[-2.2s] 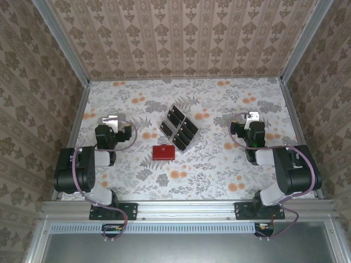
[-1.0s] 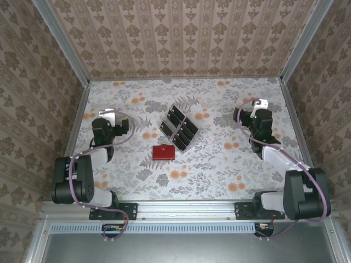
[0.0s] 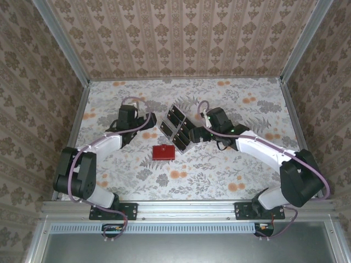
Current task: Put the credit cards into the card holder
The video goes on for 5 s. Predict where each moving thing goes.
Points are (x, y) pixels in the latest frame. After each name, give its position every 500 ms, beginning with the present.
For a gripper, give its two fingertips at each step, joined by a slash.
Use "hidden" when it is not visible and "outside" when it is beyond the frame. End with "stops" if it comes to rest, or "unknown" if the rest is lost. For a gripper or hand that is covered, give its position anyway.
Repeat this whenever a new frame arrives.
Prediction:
red card holder: (163, 152) (163, 152) (163, 152) (163, 152) (163, 152) (163, 152) (163, 152) (163, 152) (163, 152) (163, 152) (160, 158)
clear stand with black cards: (179, 128) (179, 128) (179, 128) (180, 128) (185, 126) (192, 125) (199, 124) stops
robot's left gripper: (135, 121)/(152, 117) (138, 120)/(155, 116) (142, 116)/(158, 112) (144, 117)/(161, 113) (150, 115)/(167, 112) (162, 113)/(179, 111) (162, 111)/(179, 108) (129, 116)/(145, 109) (119, 137)/(134, 128) (119, 141)/(134, 131) (120, 142)/(135, 132)
robot's right gripper: (193, 133)/(211, 129) (195, 135)/(213, 131) (195, 135)/(214, 130) (195, 134)/(214, 130) (199, 132)/(217, 129) (214, 129)/(233, 129) (218, 122)/(238, 123) (174, 136)/(188, 127) (160, 152)/(171, 140) (161, 153)/(173, 145) (158, 168)/(170, 162)

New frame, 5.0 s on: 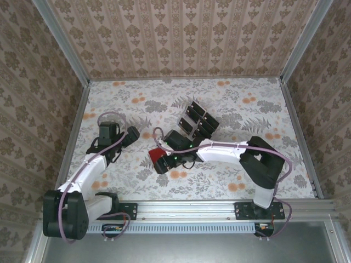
robot's left gripper: (120, 142)/(135, 132) (119, 141)/(134, 132) (118, 146)/(133, 136) (118, 146)/(133, 136) (118, 146)/(133, 137) (118, 147)/(133, 137) (118, 147)/(134, 137) (127, 150)/(142, 142) (135, 155)/(151, 149) (136, 156)/(153, 151) (136, 156)/(154, 152)
robot's right gripper: (158, 168)/(169, 162) (159, 151)/(171, 146) (159, 156)/(169, 150) (161, 156)/(169, 152) (162, 155)/(167, 152) (162, 156)/(168, 152) (164, 154)/(165, 153) (164, 153)/(164, 153) (165, 153)/(165, 152) (165, 152)/(165, 152) (168, 150)/(168, 150)

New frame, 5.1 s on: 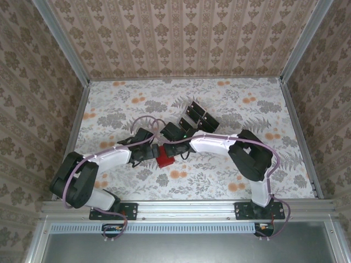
robot's left gripper: (136, 156)/(154, 152) (136, 155)/(154, 152) (142, 149)/(160, 145) (146, 146)/(162, 142) (148, 146)/(164, 142) (149, 148)/(166, 143) (148, 147)/(164, 142) (145, 155)/(161, 150) (143, 155)/(160, 151) (144, 154)/(161, 150) (144, 153)/(161, 148)
robot's right gripper: (170, 150)/(171, 149) (175, 146)/(175, 146) (171, 143)/(171, 143) (170, 143)/(170, 143) (169, 143)/(170, 143) (170, 144)/(171, 144) (170, 142)/(171, 142) (176, 144)/(176, 144) (189, 157)/(193, 156) (185, 153)/(190, 153) (170, 153)/(174, 152)

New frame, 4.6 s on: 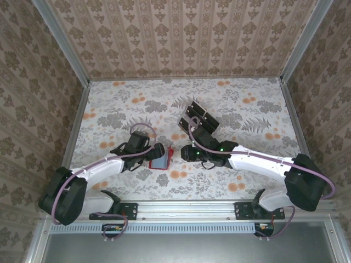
red card holder: (161, 157) (159, 157) (164, 158) (170, 158) (173, 159) (172, 158) (174, 158) (173, 157) stops
robot's left gripper: (144, 154)/(161, 150) (145, 152)/(161, 148) (162, 156)/(179, 155) (169, 155)/(187, 156) (158, 145)/(177, 145) (133, 146)/(152, 141) (136, 149)/(155, 145) (143, 151)/(160, 147) (150, 149)/(161, 146) (153, 150)/(160, 148) (155, 149)/(159, 148)
robot's right gripper: (182, 153)/(186, 153) (170, 152)/(174, 152) (195, 141)/(200, 141) (196, 144)/(202, 145) (190, 146)/(196, 146) (174, 155)/(175, 155) (187, 160)/(188, 160) (184, 157)/(185, 157) stops

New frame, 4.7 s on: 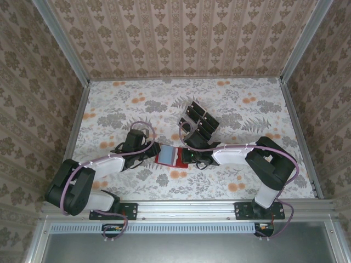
robot's left gripper: (155, 149)/(159, 147) (155, 149)/(160, 147) (154, 151)/(161, 148) (156, 149)/(160, 148) (158, 147)/(160, 146) (159, 145)/(160, 145) (170, 143)/(170, 143) (171, 146)/(171, 146) (167, 145)/(168, 145) (155, 152)/(161, 150) (148, 152)/(158, 151)
robot's right gripper: (184, 157)/(184, 157) (184, 157)/(184, 157) (184, 157)/(184, 157) (184, 157)/(184, 157) (184, 157)/(184, 157) (183, 156)/(183, 156) (181, 154)/(182, 154) (187, 156)/(189, 156) (192, 153)/(195, 153) (180, 156)/(185, 156) (177, 156)/(185, 156)

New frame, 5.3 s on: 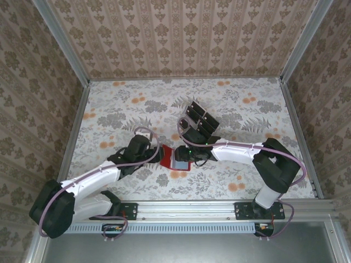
robot's left gripper: (148, 150)/(161, 150) (147, 152)/(161, 154) (146, 156)/(160, 157) (145, 156)/(160, 158) (145, 156)/(160, 157) (154, 158)/(169, 162) stops
robot's right gripper: (177, 156)/(186, 156) (176, 155)/(186, 155) (175, 156)/(185, 155) (169, 154)/(178, 155) (168, 153)/(176, 155) (166, 153)/(175, 155) (166, 153)/(174, 156) (168, 151)/(176, 155) (171, 152)/(180, 155) (173, 150)/(181, 153) (177, 154)/(185, 157)

